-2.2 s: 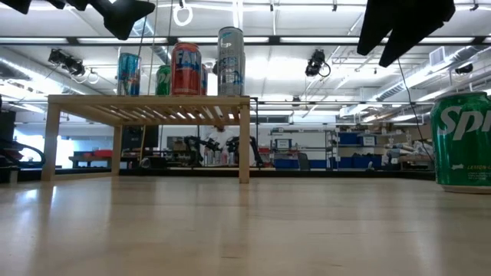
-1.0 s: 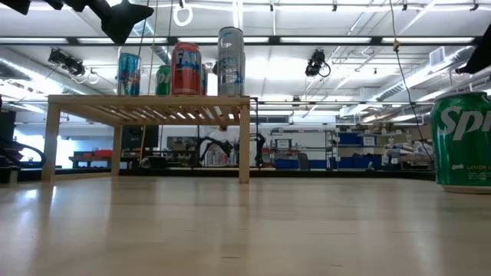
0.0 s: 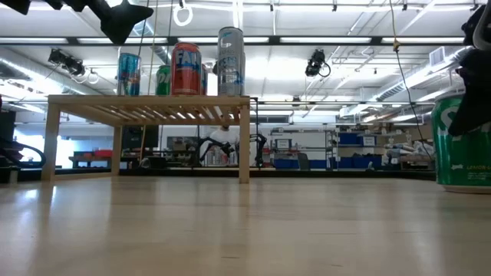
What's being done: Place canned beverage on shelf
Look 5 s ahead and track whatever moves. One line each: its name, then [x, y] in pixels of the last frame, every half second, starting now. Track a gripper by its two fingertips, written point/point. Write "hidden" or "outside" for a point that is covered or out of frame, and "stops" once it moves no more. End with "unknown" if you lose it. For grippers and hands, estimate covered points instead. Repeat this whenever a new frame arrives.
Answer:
green Sprite can: [466, 143] [463, 143] [461, 143] [412, 101] [335, 77] [257, 53] [230, 36] [218, 29] [209, 24] [206, 23] [194, 14]
robot's left gripper: [150, 11]/outside [150, 12]/outside [154, 16]/outside [162, 29]/outside [158, 40]/outside [155, 46]/[131, 5] [177, 44]/outside [199, 52]/[182, 2] [218, 46]/outside [220, 39]/outside [216, 33]/outside
robot's right gripper: [451, 133]/[489, 131] [449, 135]/[477, 130] [446, 135]/[472, 129] [405, 94]/[426, 94] [314, 66]/[334, 77] [251, 37]/[273, 57] [219, 3]/[241, 31] outside/[234, 27] outside/[231, 30] outside/[226, 25] outside/[226, 25]

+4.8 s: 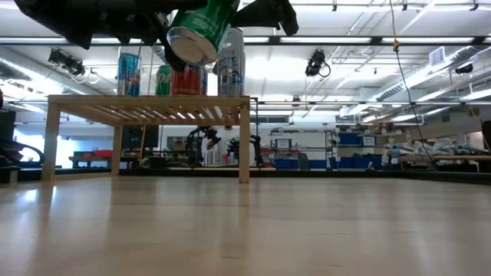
green Sprite can: [205, 21] [178, 4] [155, 4] [148, 30] [144, 43] [140, 52] [147, 53] [152, 66] [147, 68] stops
robot's left gripper: [219, 34]/outside [199, 19]/outside [168, 17]/outside [155, 41]/[155, 24] [144, 53]/[151, 45] [143, 61]/[150, 55] [152, 68]/[158, 57] [156, 78]/[159, 67] [152, 79]/[155, 70] [153, 83]/[156, 74] [154, 85]/[158, 76]
robot's right gripper: outside/[226, 25] outside/[229, 13] outside outside outside outside outside outside stops

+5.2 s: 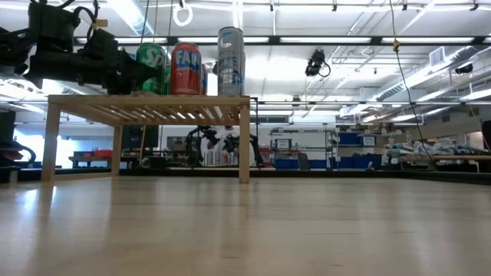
robot's left gripper: [155, 83]/[158, 73] [156, 81]/[158, 73] [156, 81]/[158, 73] [156, 81]/[158, 73] [155, 82]/[158, 74] [157, 78]/[159, 69] [155, 78]/[160, 68] [156, 72]/[159, 60] [156, 75]/[159, 63] [156, 75]/[159, 65] [155, 71]/[159, 62]

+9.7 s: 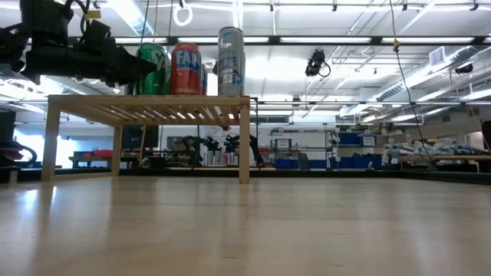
robot's left gripper: [153, 73]/[156, 66] [151, 72]/[151, 65] [150, 74]/[147, 66] [156, 73]/[151, 65] [157, 77]/[153, 69] [157, 80]/[152, 69] [155, 77]/[149, 65] [147, 75]/[143, 61] [145, 71]/[141, 55] [139, 63]/[132, 46] [132, 58]/[128, 42]

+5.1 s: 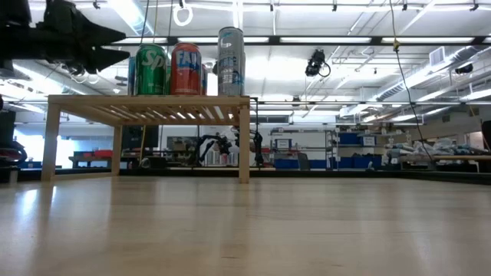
robot's left gripper: [130, 55]/[126, 37] [125, 40]/[112, 16] [128, 34]/[109, 5] [128, 27]/outside [125, 21]/outside [109, 27]/outside [67, 24]/outside [11, 22]/outside outside outside outside

